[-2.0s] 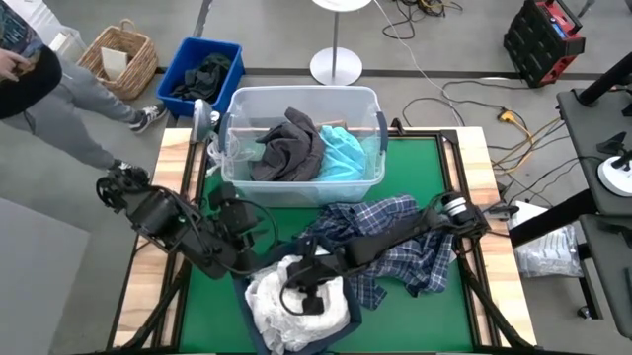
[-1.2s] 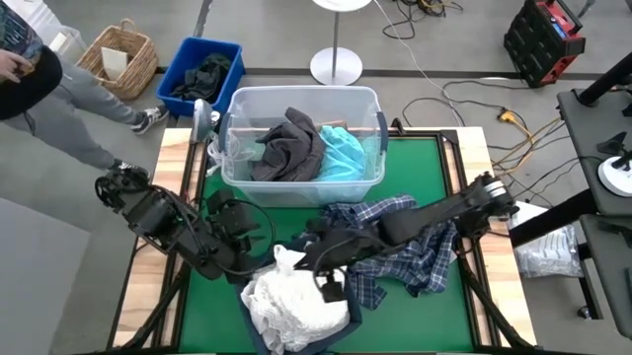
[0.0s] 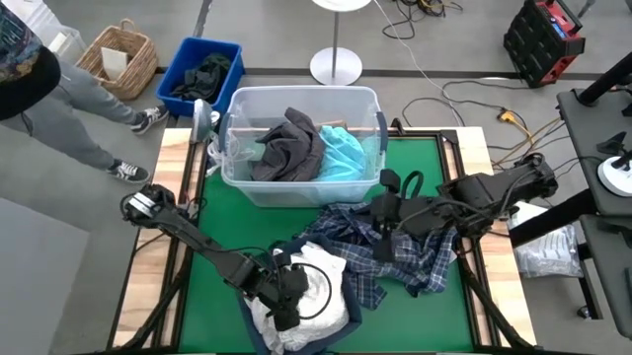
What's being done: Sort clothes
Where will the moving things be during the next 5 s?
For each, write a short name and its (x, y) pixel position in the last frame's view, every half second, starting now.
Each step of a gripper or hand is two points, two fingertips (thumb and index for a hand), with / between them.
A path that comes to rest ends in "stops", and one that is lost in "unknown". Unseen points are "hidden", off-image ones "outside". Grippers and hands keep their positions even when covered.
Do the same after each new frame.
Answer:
robot's left gripper: (303, 295)/(303, 295) (293, 298)/(293, 298) (255, 288)/(255, 288) (241, 270)/(241, 270) (246, 254)/(246, 254) (235, 264)/(235, 264) (223, 260)/(223, 260) (231, 255)/(231, 255) (239, 248)/(239, 248) (244, 231)/(244, 231) (251, 208)/(251, 208)
robot's right gripper: (351, 215)/(351, 215) (345, 222)/(345, 222) (355, 220)/(355, 219) (355, 218)/(355, 218) (354, 216)/(354, 216) (371, 254)/(371, 254) (370, 248)/(370, 248) (368, 240)/(368, 240) (366, 236)/(366, 235) (395, 234)/(395, 234) (392, 258)/(391, 245)

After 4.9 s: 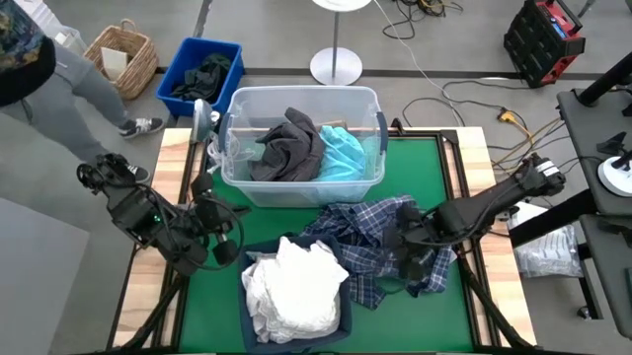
blue plaid shirt: (386, 247) (385, 247) (383, 247) (376, 243) (367, 215) (357, 186) (348, 155) (351, 97) (328, 83) (295, 99) (298, 120)
robot's left gripper: (251, 210)/(251, 210) (251, 204)/(251, 204) (251, 202)/(251, 202) (251, 201)/(251, 201) (251, 197)/(251, 197) (251, 195)/(251, 195) (246, 186)/(246, 186) (231, 159)/(231, 159) (211, 131)/(211, 131) (203, 124)/(203, 124) (199, 120)/(199, 120)
robot's right gripper: (397, 254)/(397, 243) (377, 253)/(381, 233) (376, 246)/(376, 245) (380, 229)/(380, 228) (382, 203)/(382, 202) (384, 173)/(384, 173) (393, 134)/(393, 133) (392, 72)/(392, 71) (349, 33)/(349, 32) (299, 40)/(299, 40) (298, 78)/(298, 78)

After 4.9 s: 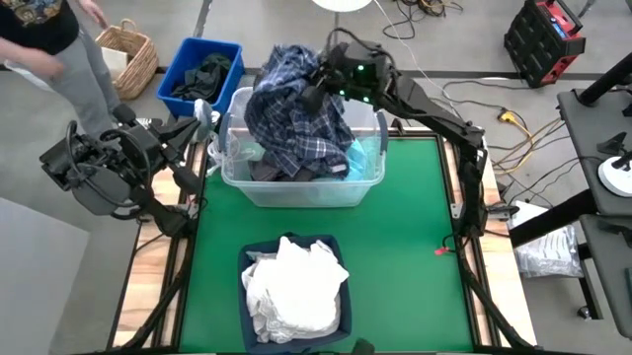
blue plaid shirt: (298, 117) (299, 127) (301, 132) (307, 134) (314, 136) stops
hand on the left: (61, 64)/(61, 76) (45, 73)/(48, 82) (51, 70)/(55, 80) (47, 65)/(50, 74) (42, 60)/(45, 69) outside outside outside (23, 60)/(20, 70) (38, 58)/(34, 70) (54, 70)/(48, 82)
hand on the right: (97, 19)/(107, 27) (88, 22)/(95, 32) (90, 19)/(97, 29) (83, 17)/(89, 27) (76, 15)/(80, 25) outside outside outside (68, 10)/(72, 18) (65, 21)/(70, 32) (66, 40)/(71, 50)
robot's left gripper: (199, 121)/(199, 121) (199, 121)/(199, 121) (199, 121)/(199, 121) (199, 122)/(199, 122) (201, 124)/(201, 124) (201, 125)/(201, 125) (204, 128)/(204, 128) (209, 135)/(209, 135) (210, 137)/(210, 137) (239, 166)/(239, 166) (267, 229)/(267, 229)
robot's right gripper: (297, 67)/(298, 67) (299, 101)/(299, 100) (307, 121)/(308, 121) (324, 141)/(324, 141) (332, 152)/(332, 152) (339, 159)/(339, 159) (342, 164)/(342, 164) (340, 156)/(344, 148) (338, 155)/(345, 141) (331, 190)/(330, 171) (346, 216)/(342, 197)

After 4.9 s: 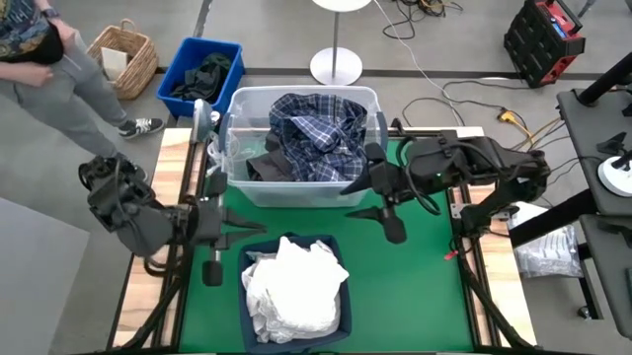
hand on the left: (52, 72)/(45, 84) (63, 63)/(57, 75) (74, 54)/(69, 67) (87, 41)/(83, 55) (126, 35)/(125, 48) (186, 40)/(185, 53) (225, 39)/(223, 52) (236, 32)/(231, 44) (227, 37)/(220, 48) (207, 53)/(203, 64) (199, 57)/(195, 68)
hand on the right: (65, 40)/(69, 51) (72, 36)/(76, 47) (79, 32)/(83, 44) (86, 22)/(91, 32) (117, 14)/(122, 22) outside (237, 15)/(239, 25) (245, 14)/(248, 23) (244, 19)/(246, 29) (222, 32)/(224, 43) (212, 36)/(214, 48)
robot's left gripper: (266, 228)/(266, 228) (282, 224)/(282, 224) (273, 209)/(273, 209) (263, 166)/(263, 166) (280, 173)/(280, 173) (244, 162)/(244, 162) (246, 171)/(246, 171) (232, 177)/(232, 177) (217, 180)/(217, 180) (230, 189)/(230, 189) (238, 210)/(238, 210)
robot's right gripper: (345, 215)/(340, 195) (347, 217)/(343, 198) (357, 210)/(353, 193) (368, 208)/(364, 194) (389, 196)/(385, 184) (422, 185)/(420, 173) (459, 204)/(453, 191) (454, 211)/(450, 201) (428, 213)/(425, 206) (421, 210)/(419, 206) (423, 214)/(422, 211)

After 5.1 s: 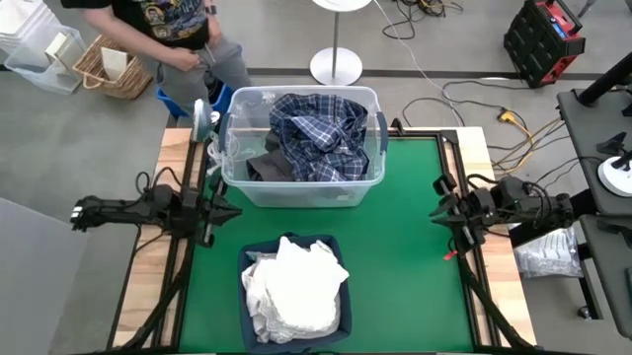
hand on the left: (199, 57)/(194, 68) (198, 58)/(194, 69) (203, 56)/(200, 68) (219, 58)/(216, 70) (211, 71)/(206, 81) (189, 82)/(185, 92) (173, 88)/(170, 98) outside outside outside outside
hand on the right: (210, 36)/(212, 48) (208, 35)/(209, 45) (210, 35)/(211, 45) (210, 33)/(212, 44) (212, 26)/(213, 37) (208, 31)/(209, 42) (200, 44)/(201, 55) (205, 39)/(208, 50) (214, 30)/(219, 40) (218, 24)/(224, 34) (217, 26)/(223, 37)
robot's left gripper: (240, 212)/(240, 212) (241, 220)/(241, 220) (247, 225)/(247, 225) stops
robot's right gripper: (424, 218)/(423, 215) (419, 224)/(417, 221) (410, 226)/(409, 222) stops

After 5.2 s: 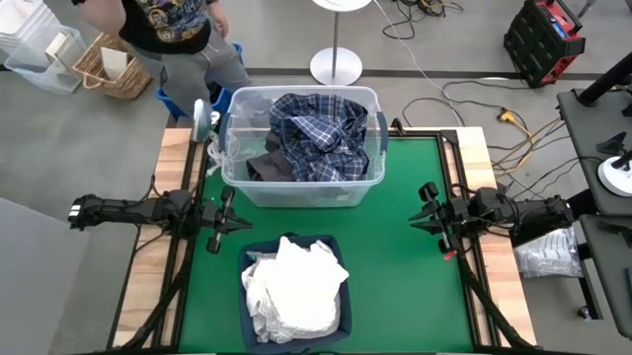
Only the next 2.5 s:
hand on the right: (216, 28)/(223, 38) (217, 28)/(225, 38) (214, 26)/(221, 35) (214, 19)/(220, 29) (232, 14)/(237, 22) (261, 8)/(266, 16)

